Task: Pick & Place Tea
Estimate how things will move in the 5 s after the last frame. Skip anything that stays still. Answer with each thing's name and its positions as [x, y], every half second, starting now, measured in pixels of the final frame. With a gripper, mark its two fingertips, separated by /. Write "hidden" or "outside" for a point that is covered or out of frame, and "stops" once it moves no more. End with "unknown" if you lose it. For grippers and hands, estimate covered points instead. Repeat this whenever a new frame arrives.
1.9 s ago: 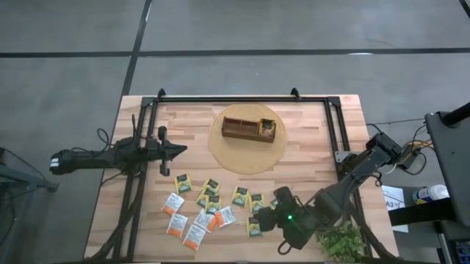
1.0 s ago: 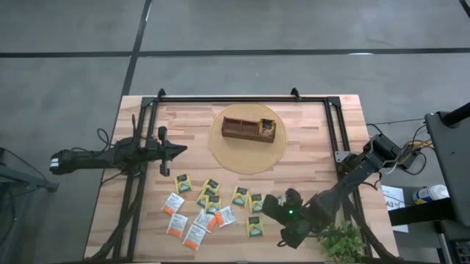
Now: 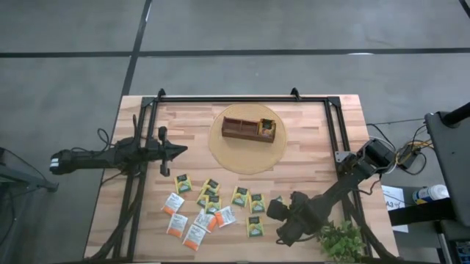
yellow-green tea bag: [279, 205] [279, 205] [279, 205] [279, 205] [280, 202] [280, 198] [281, 193] [281, 188] hidden hidden [261, 132]
robot's right gripper: [281, 216]/[288, 219] [285, 214]/[293, 217] [280, 219]/[287, 222] [281, 216]/[288, 219] [280, 212]/[287, 216] [281, 212]/[284, 213] [285, 209]/[285, 209] [290, 191]/[290, 191] [284, 168]/[284, 168] [277, 144]/[277, 144] [268, 123]/[268, 123]

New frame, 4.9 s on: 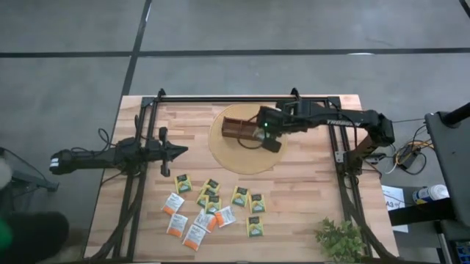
yellow-green tea bag: [261, 133] [261, 128] hidden hidden [250, 122] stops
robot's right gripper: [269, 127]/[269, 127] [261, 110]/[261, 110] [259, 106]/[259, 106] [252, 112]/[252, 112] [253, 114]/[253, 114] [253, 118]/[253, 118] [253, 119]/[253, 119] [253, 120]/[254, 118] [251, 121]/[252, 117] [253, 150]/[253, 144] [257, 193]/[254, 184]

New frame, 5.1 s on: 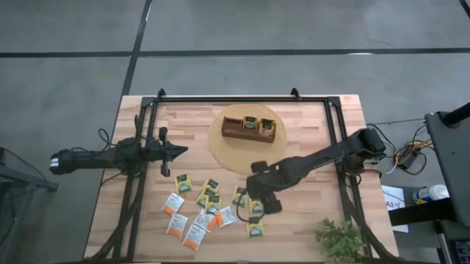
yellow-green tea bag: [256, 203] [256, 203] hidden hidden hidden hidden hidden [250, 125] stops
robot's right gripper: [258, 197]/[255, 188] [258, 202]/[256, 193] [256, 201]/[255, 193] [254, 190]/[254, 190] [247, 146]/[247, 146] [247, 122]/[247, 122] [249, 118]/[249, 118] [250, 120]/[250, 120] [251, 120]/[251, 117] [249, 124]/[250, 118] [251, 146]/[251, 140]

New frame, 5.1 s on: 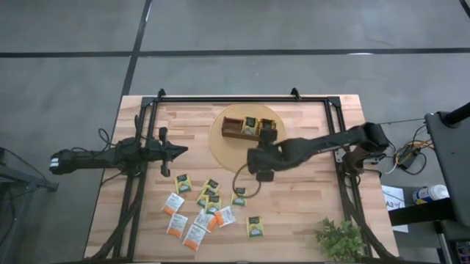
robot's right gripper: [256, 155]/[257, 148] [261, 189]/[260, 180] [253, 207]/[252, 197] [250, 222]/[248, 212] [257, 222]/[255, 212] [253, 225]/[251, 215] [253, 221]/[251, 213] [253, 212]/[253, 212] [249, 178]/[249, 178] [249, 139]/[249, 139] [248, 121]/[248, 121]

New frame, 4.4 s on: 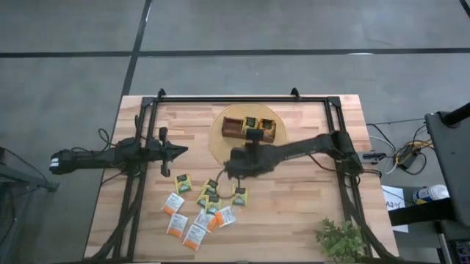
robot's right gripper: [249, 146]/[249, 146] [248, 122]/[248, 122] [248, 122]/[248, 122] [248, 126]/[248, 126] [248, 126]/[248, 126] [247, 130]/[248, 124] [246, 131]/[247, 125] [247, 141]/[247, 137] [252, 165]/[252, 165] [261, 180]/[261, 180] [260, 181]/[260, 181]

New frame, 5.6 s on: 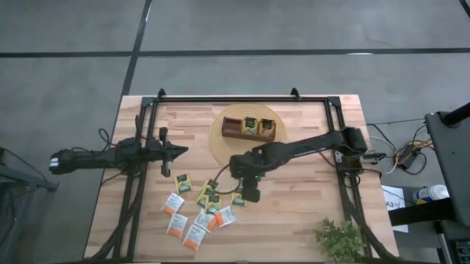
robot's right gripper: [244, 186]/[244, 182] [238, 194]/[239, 185] [239, 196]/[239, 187] [240, 192]/[240, 183] [239, 192]/[239, 184] [239, 187]/[239, 186] [240, 158]/[240, 158] [246, 126]/[246, 126] [248, 122]/[248, 122] stops

